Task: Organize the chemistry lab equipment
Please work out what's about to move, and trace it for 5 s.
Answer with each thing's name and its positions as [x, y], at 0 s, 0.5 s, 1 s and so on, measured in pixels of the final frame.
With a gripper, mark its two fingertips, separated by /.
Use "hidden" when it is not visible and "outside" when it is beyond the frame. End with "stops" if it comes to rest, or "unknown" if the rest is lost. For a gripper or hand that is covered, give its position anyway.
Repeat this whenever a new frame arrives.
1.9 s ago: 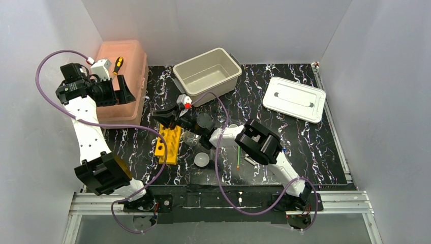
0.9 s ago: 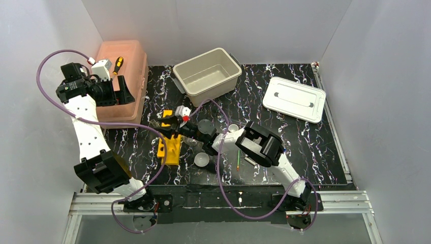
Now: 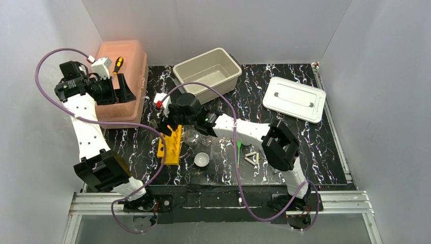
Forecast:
robot's right gripper: [154, 129]/[159, 116] [151, 127]/[155, 115] [151, 123]/[153, 119] [154, 125]/[155, 121] [155, 125]/[156, 121] [157, 125]/[159, 121] [161, 126]/[163, 123] [162, 132]/[165, 122] [171, 126]/[174, 119] [184, 147]/[185, 145] [178, 156]/[178, 155]

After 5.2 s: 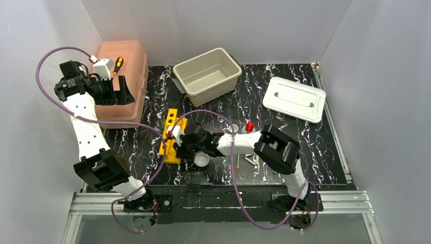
robot's left gripper: [116, 100]/[134, 99] [113, 98]/[133, 99] [109, 92]/[130, 92] [115, 89]/[134, 89] [112, 90]/[132, 89] [110, 92]/[131, 91] [109, 92]/[130, 92] stops
robot's right gripper: [176, 156]/[176, 155] [169, 155]/[171, 150] [182, 146]/[193, 131] [212, 138]/[225, 132] [214, 149]/[224, 144] [208, 145]/[217, 142] [209, 147]/[217, 144] [211, 149]/[224, 144] [215, 152]/[225, 148] [212, 155]/[222, 151] [218, 153]/[218, 153]

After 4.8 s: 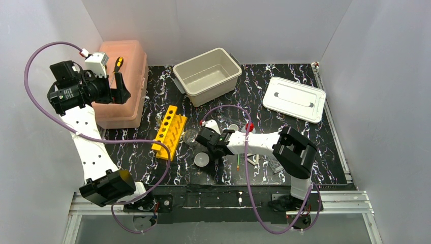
clear glass test tube: hidden hidden hidden hidden [169, 129] [170, 131] [169, 131] [167, 132] [167, 133] [169, 134] [172, 137]
robot's left gripper: [108, 92]/[130, 94] [110, 94]/[132, 95] [119, 100]/[137, 99] [118, 97]/[136, 97] [116, 96]/[134, 95] [113, 96]/[132, 95] [113, 97]/[132, 97] stops
robot's right gripper: [215, 155]/[220, 153] [217, 151]/[217, 151] [189, 129]/[189, 129] [169, 130]/[169, 130] [167, 130]/[167, 130] [172, 127]/[172, 127] [171, 130]/[171, 130] [167, 130]/[167, 130] [167, 132]/[167, 132] [167, 132]/[167, 132] [170, 134]/[170, 134]

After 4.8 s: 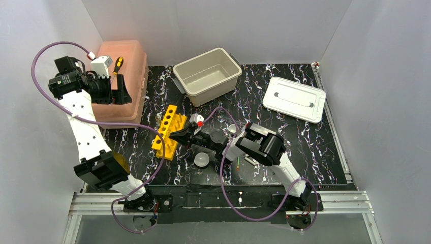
clear glass test tube: [170, 135] [174, 139] [178, 143] [182, 140] [183, 136] [183, 133] [173, 132] [167, 132] stops
robot's right gripper: [170, 134]/[170, 134] [166, 128]/[166, 128] [176, 142]/[176, 142] [182, 139]/[182, 139] [183, 134]/[183, 134] [182, 131]/[182, 131] [165, 129]/[165, 129] [166, 130]/[166, 130] [167, 131]/[167, 131] [169, 134]/[171, 130] [171, 130]/[174, 124]

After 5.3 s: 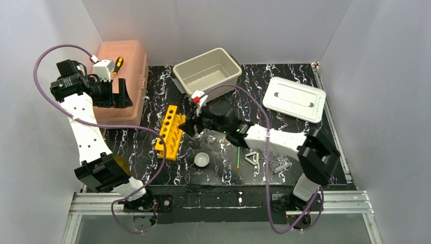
clear glass test tube: hidden [233, 142] [233, 142] [233, 142] [231, 141] [228, 139] [217, 124] [196, 108] [181, 107] [175, 114] [174, 117]
robot's right gripper: [179, 125]/[187, 115] [220, 138]/[237, 130] [227, 143]/[238, 137] [227, 139]/[236, 135] [227, 138]/[230, 137] [226, 138]/[228, 138] [214, 120]/[216, 120] [192, 108]/[194, 107] [175, 104]/[176, 103] [176, 118]/[176, 117] [172, 113]/[173, 112]

